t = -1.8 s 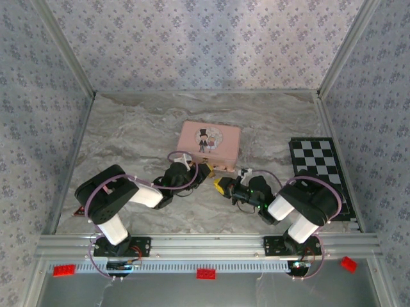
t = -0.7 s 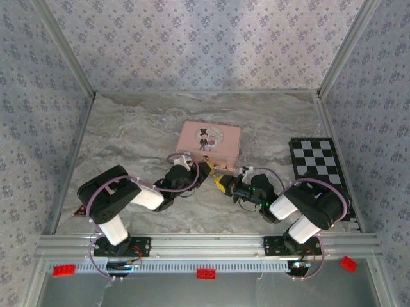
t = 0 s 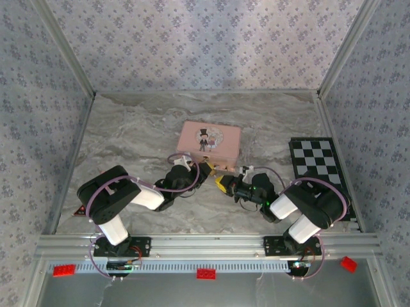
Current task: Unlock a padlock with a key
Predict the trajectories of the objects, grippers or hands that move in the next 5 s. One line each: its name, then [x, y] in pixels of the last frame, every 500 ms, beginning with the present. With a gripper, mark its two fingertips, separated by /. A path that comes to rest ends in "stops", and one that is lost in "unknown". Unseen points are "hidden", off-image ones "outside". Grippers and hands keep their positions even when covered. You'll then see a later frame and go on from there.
robot's left gripper: [213, 167]/[213, 166] [213, 165]/[214, 164] [212, 167]/[213, 165] [210, 169]/[211, 168] [210, 169]/[210, 167] [210, 168]/[210, 167] [210, 169]/[210, 168] [210, 169]/[211, 168] [211, 168]/[212, 167] [214, 168]/[215, 167] [213, 175]/[214, 174]
robot's right gripper: [216, 180]/[216, 180] [216, 178]/[216, 178] [215, 181]/[215, 181] [212, 185]/[212, 185] [213, 184]/[213, 184] [213, 184]/[213, 184] [213, 184]/[213, 184] [213, 183]/[213, 183] [213, 181]/[213, 181] [215, 178]/[215, 178] [224, 168]/[229, 176]

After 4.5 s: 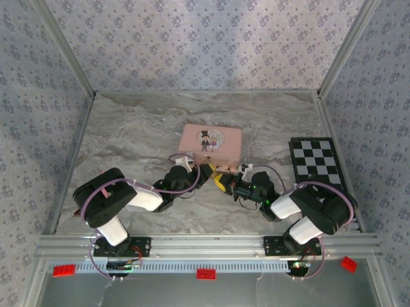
brass padlock: [212, 169] [210, 174] [207, 178] [206, 182] [206, 182] [206, 181] [206, 181] [206, 179] [211, 180] [213, 180] [214, 181]
robot's left gripper: [214, 168]/[215, 167] [213, 175]/[214, 174] [209, 178]/[210, 177] [206, 179]/[207, 178] [206, 179]/[207, 177] [206, 179]/[207, 177] [207, 178]/[208, 177] [208, 176]/[209, 174] [213, 177]/[214, 176] [213, 179]/[218, 175] [211, 178]/[217, 172]
robot's right gripper: [215, 178]/[215, 178] [224, 167]/[230, 175] [229, 185]/[241, 180] [214, 200]/[221, 189] [212, 194]/[217, 186] [210, 192]/[214, 188] [209, 189]/[211, 187] [211, 185]/[212, 184] [216, 187]/[216, 187] [217, 189]/[217, 189] [219, 189]/[220, 189]

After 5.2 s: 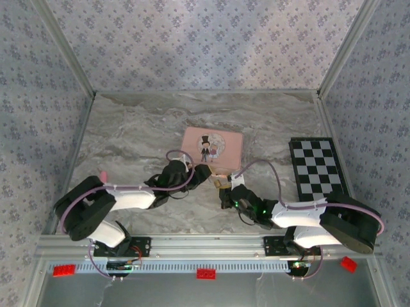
pink tin box: [211, 152] [211, 152] [211, 152] [223, 146] [225, 146] [225, 146] [225, 146] [225, 146] [225, 146] [225, 146] [228, 147]
brass padlock: [215, 180] [215, 180] [213, 179] [224, 179] [226, 177] [226, 178] [226, 178] [226, 178] [226, 177] [228, 178] [232, 176]
robot's left gripper: [205, 175]/[212, 169] [182, 149]/[193, 148] [174, 153]/[185, 153] [196, 160]/[206, 160] stops
robot's right gripper: [221, 189]/[221, 189] [221, 187]/[226, 186] [215, 176]/[223, 175] [220, 167]/[228, 167] [227, 169]/[234, 171] [229, 167]/[232, 169] [226, 166]/[228, 166] [226, 167]/[228, 167] [227, 167]/[228, 167] [228, 169]/[229, 169] [229, 170]/[229, 170]

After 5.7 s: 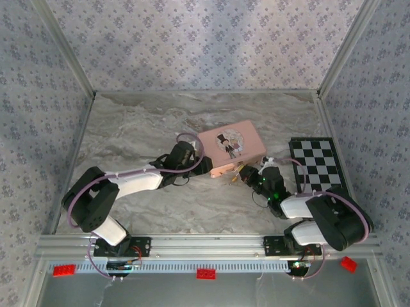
brass padlock: [237, 175] [242, 172] [248, 168] [254, 165] [254, 171] [253, 182] [255, 192] [257, 203] [253, 203] [249, 202] [249, 202]
small key: [231, 183] [235, 180] [241, 175] [247, 172] [248, 180] [249, 192] [252, 202] [254, 211] [252, 213] stops
robot's left gripper: [203, 165]/[211, 163] [204, 166]/[213, 163] [208, 159]/[218, 156] [207, 157]/[217, 154] [193, 154]/[204, 152] [157, 166]/[170, 164] [146, 170]/[159, 169] [145, 171]/[158, 170] [143, 171]/[156, 169] [119, 157]/[136, 150] [108, 152]/[131, 146]
robot's right gripper: [241, 168]/[241, 168] [249, 166]/[249, 166] [253, 165]/[253, 165] [259, 161]/[259, 162] [261, 163]/[261, 163] [253, 185]/[253, 185] [256, 195]/[256, 195] [259, 195]/[260, 195] [257, 192]/[267, 195] [264, 161]/[281, 163] [287, 158]/[309, 163]

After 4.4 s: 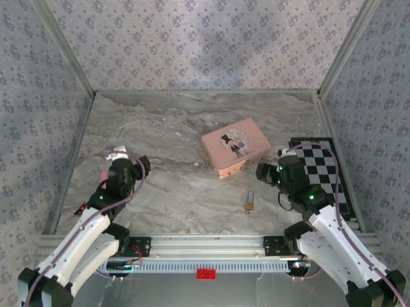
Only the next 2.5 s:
robot's left gripper: [126, 162]/[141, 157] [108, 151]/[131, 144] [114, 151]/[137, 149] [115, 152]/[137, 150] [115, 148]/[137, 145] [115, 148]/[137, 145]
robot's right gripper: [261, 167]/[276, 169] [283, 155]/[305, 160] [283, 159]/[306, 162] [276, 151]/[299, 152] [275, 148]/[296, 149] [275, 148]/[297, 148]

